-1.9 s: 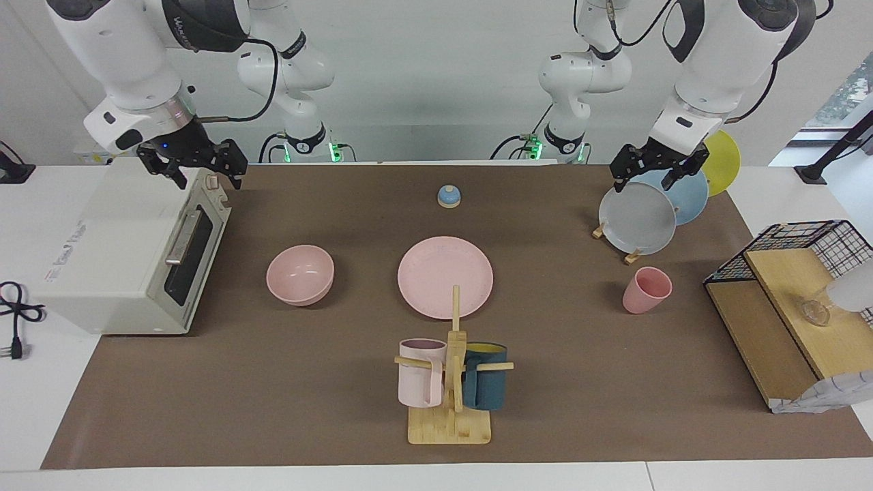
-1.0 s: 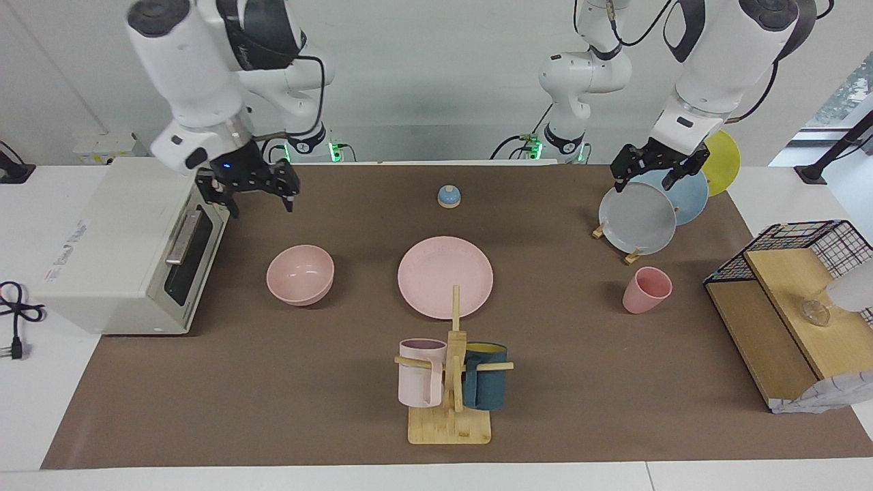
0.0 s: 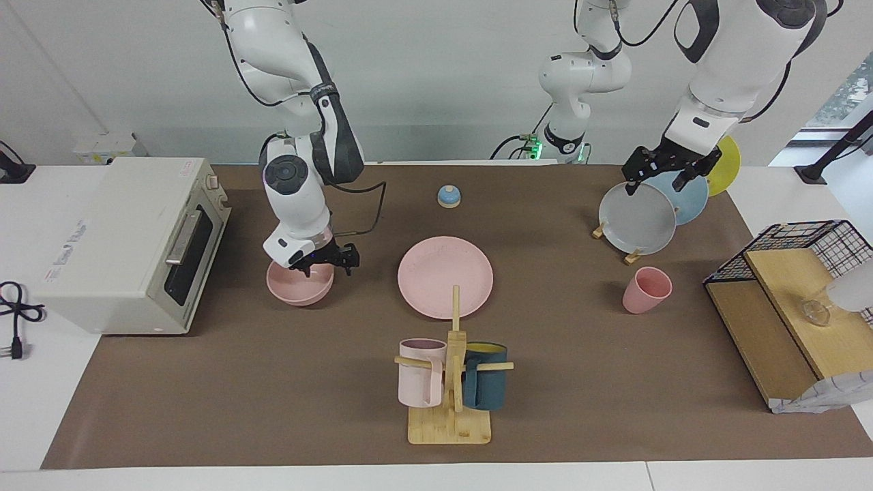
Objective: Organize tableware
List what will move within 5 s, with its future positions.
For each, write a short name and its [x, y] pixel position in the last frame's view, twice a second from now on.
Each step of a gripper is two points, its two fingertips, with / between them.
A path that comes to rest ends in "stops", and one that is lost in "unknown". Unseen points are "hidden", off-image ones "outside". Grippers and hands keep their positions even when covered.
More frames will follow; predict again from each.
pink bowl: [300, 276] [332, 271] [374, 266] [425, 264] [445, 267] stops
pink handleless cup: [647, 291] [647, 291] [647, 291] [647, 291] [647, 291] [647, 291] [647, 291] [647, 291] [647, 291] [652, 294] [633, 255]
robot's left gripper: [633, 192]/[676, 189] [633, 193]/[676, 189] [633, 193]/[677, 190] [647, 222]/[689, 217] [641, 269]/[680, 264] [629, 284]/[666, 279] [627, 289]/[663, 284] [623, 291]/[656, 286] [626, 292]/[647, 289] [638, 292]/[639, 292] [633, 251]/[635, 250]
robot's right gripper: [311, 275]/[346, 273] [336, 272]/[341, 271] [429, 258]/[430, 258] [472, 260]/[474, 259] [474, 262]/[475, 262] [436, 258]/[469, 257] [282, 239]/[329, 242] [208, 185]/[257, 188] [200, 193]/[247, 196] [197, 192]/[244, 195] [186, 194]/[233, 197]

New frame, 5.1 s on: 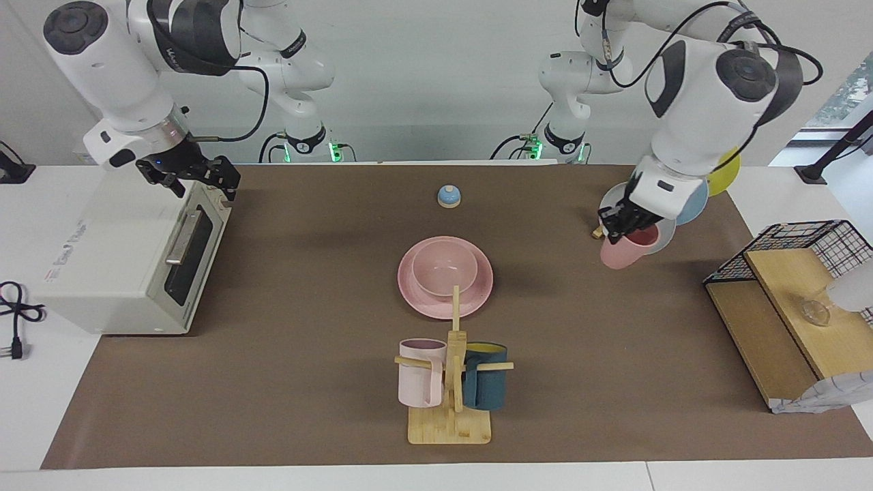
pink handleless cup: [628, 245] [505, 232] [459, 240] [451, 254] [450, 263] stops
robot's left gripper: [615, 242]/[617, 242] [477, 227]/[479, 226] [436, 246]/[438, 246] [433, 259]/[435, 258] [433, 269]/[434, 269] [433, 272]/[435, 272] [425, 275]/[450, 266] [497, 242]/[536, 227] [627, 214]/[670, 206] [636, 198]/[680, 192] [627, 188]/[671, 183]

